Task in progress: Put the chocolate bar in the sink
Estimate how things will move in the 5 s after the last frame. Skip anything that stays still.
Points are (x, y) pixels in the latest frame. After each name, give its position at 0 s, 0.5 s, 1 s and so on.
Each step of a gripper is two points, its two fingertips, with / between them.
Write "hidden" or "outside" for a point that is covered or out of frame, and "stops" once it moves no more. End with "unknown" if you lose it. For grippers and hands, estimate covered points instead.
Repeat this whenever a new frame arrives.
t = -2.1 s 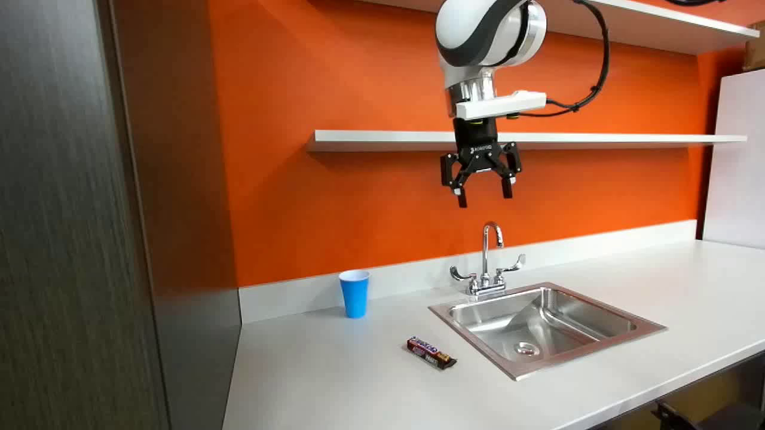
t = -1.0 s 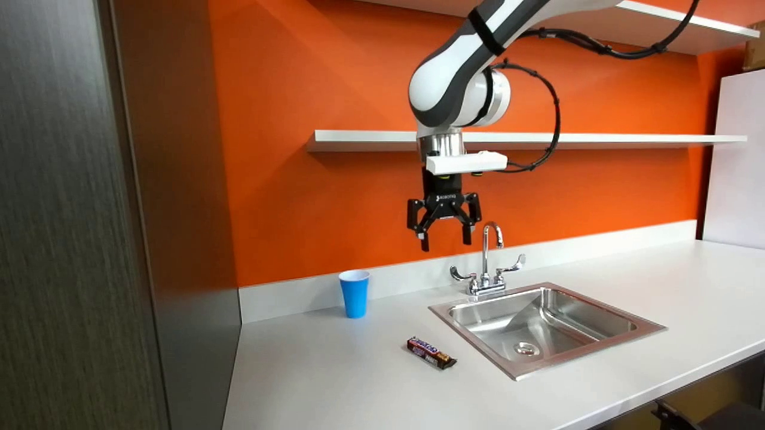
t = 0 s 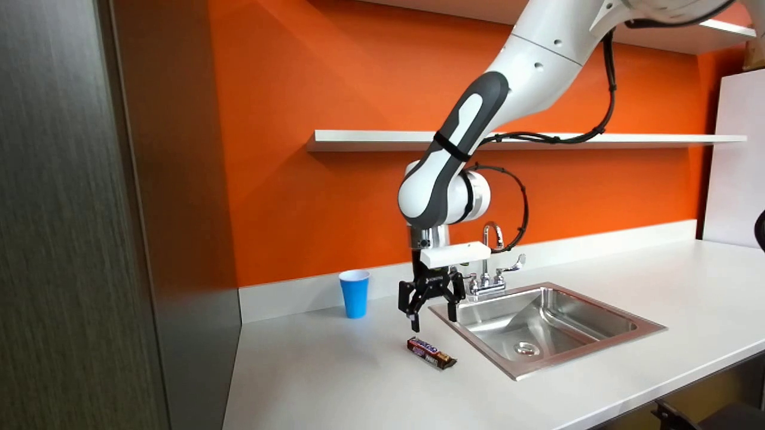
Snickers chocolate bar: (430, 354) (430, 354) (430, 354) (430, 354) (431, 354) (431, 350) (428, 334) (435, 308) (467, 296) (486, 312) (504, 332)
gripper: (450, 320)/(418, 330) (448, 333)/(417, 343) (444, 338)/(414, 350) (443, 344)/(413, 356) (441, 349)/(416, 359) (432, 351)/(425, 354) (425, 333)/(419, 335) (433, 305)/(427, 307) (466, 294)/(460, 295) (499, 304)/(492, 305) (513, 330)/(506, 331)

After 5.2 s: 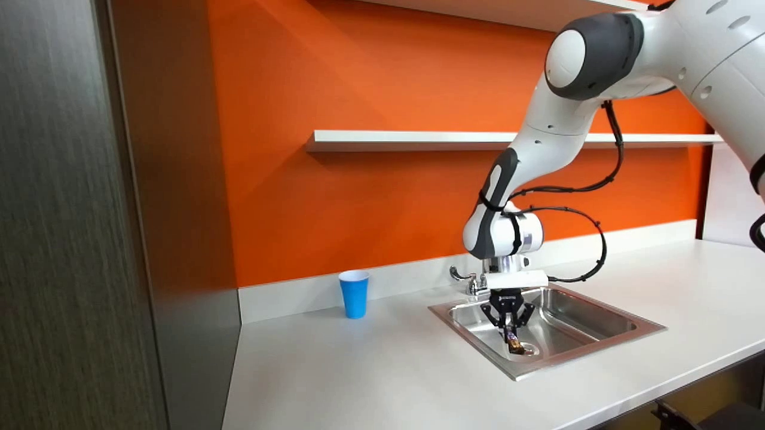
Snickers chocolate bar: (512, 340) (513, 356) stops
gripper: (515, 341)/(508, 342) (516, 357)/(509, 358) (515, 362)/(508, 363) (513, 364)/(507, 364) (515, 364)/(504, 364) (521, 354)/(491, 355) (519, 338)/(487, 338) (516, 325)/(483, 325) (517, 323)/(483, 325) (518, 313)/(482, 318) (527, 301)/(489, 309)

